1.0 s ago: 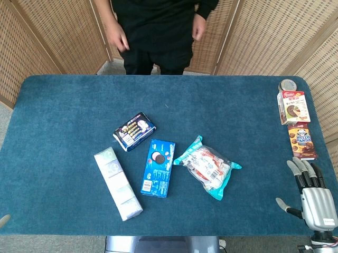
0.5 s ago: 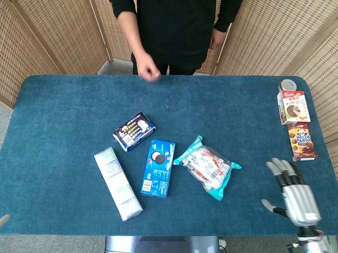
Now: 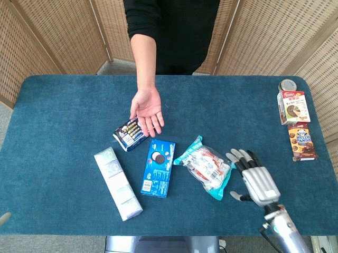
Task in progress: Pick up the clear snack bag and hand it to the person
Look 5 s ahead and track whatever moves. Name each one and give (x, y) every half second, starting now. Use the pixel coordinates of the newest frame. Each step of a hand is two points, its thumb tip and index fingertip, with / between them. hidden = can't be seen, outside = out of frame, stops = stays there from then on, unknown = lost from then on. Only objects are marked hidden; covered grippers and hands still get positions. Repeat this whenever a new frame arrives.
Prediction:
clear snack bag with teal edges: (207, 167) (207, 167) (207, 166) (209, 162) (212, 159) (215, 139) (178, 128) (161, 125) (161, 128) (158, 123) (157, 121)
right robot hand: (231, 193)/(227, 154) (207, 187)/(203, 149) (199, 180)/(198, 148) (203, 172)/(203, 144) (208, 169)/(205, 143) (213, 154)/(212, 121) (175, 142)/(172, 106) (156, 135)/(153, 96) (155, 131)/(153, 82) (202, 128)/(206, 79) (262, 158)/(275, 119)
left robot hand: (10, 213)/(0, 177) (8, 212)/(0, 176) (5, 211)/(0, 175) (5, 211)/(0, 175) (5, 212)/(0, 176) (5, 212)/(0, 176) (5, 210)/(0, 174) (5, 209)/(0, 173) (4, 209)/(0, 172) (6, 211)/(0, 174) (9, 211)/(0, 175)
human hand on the left: (131, 119)/(147, 136) (130, 118)/(148, 134) (130, 120)/(147, 137) (129, 122)/(147, 137) (129, 124)/(147, 139) (136, 126)/(154, 140) (140, 128)/(158, 141) (133, 126)/(155, 143) (132, 122)/(154, 142) (128, 120)/(149, 138) (128, 118)/(148, 135)

